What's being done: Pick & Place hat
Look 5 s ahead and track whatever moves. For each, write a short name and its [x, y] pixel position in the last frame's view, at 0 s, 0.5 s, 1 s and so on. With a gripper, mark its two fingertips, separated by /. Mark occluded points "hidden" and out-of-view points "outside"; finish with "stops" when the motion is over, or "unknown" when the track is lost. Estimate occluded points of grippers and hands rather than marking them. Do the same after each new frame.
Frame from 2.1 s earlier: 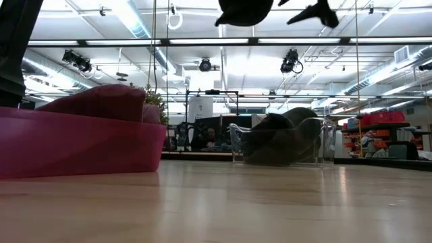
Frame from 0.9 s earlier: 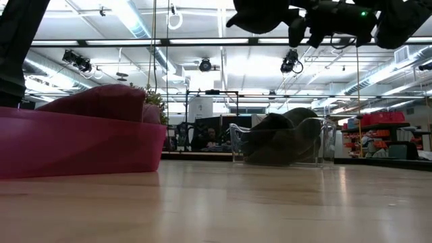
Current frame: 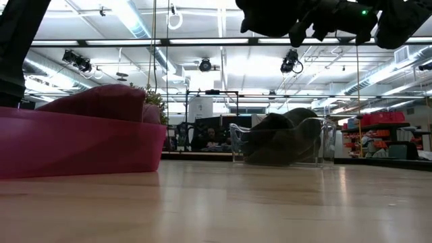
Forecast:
dark baseball cap: [268, 11] [276, 4] [280, 16] [282, 41] [283, 66] [282, 88] [281, 110] [279, 128] [277, 130] [282, 119] [283, 120]
robot's right gripper: [285, 1]/[284, 2] [286, 1]/[285, 2] outside outside [294, 39]/[294, 39] [290, 76]/[290, 76] [286, 95]/[286, 95] [282, 119]/[283, 119] [279, 126]/[280, 126] [281, 107]/[290, 114] [289, 90]/[300, 100]

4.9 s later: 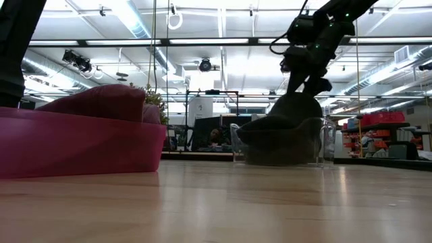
robot's left gripper: outside outside [237, 14]/[246, 8] [268, 12]/[268, 12] outside outside [119, 6]/[119, 5] [120, 25]/[120, 25] [124, 56]/[124, 56] [123, 66]/[123, 65] [124, 63]/[123, 62]
robot's right gripper: [284, 93]/[295, 103] [314, 60]/[321, 70] [342, 53]/[342, 54] [345, 69]/[345, 69] [339, 65]/[339, 65] [338, 64]/[338, 64] [338, 64]/[338, 64] [338, 64]/[338, 64] [338, 64]/[338, 64] [341, 66]/[341, 66] [354, 45]/[354, 46]

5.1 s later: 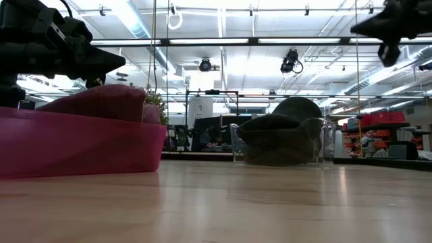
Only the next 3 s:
robot's right gripper: [348, 36]/[348, 36] [358, 2]/[358, 2] [365, 4]/[365, 4] [363, 11]/[363, 11] [353, 61]/[353, 61] stops

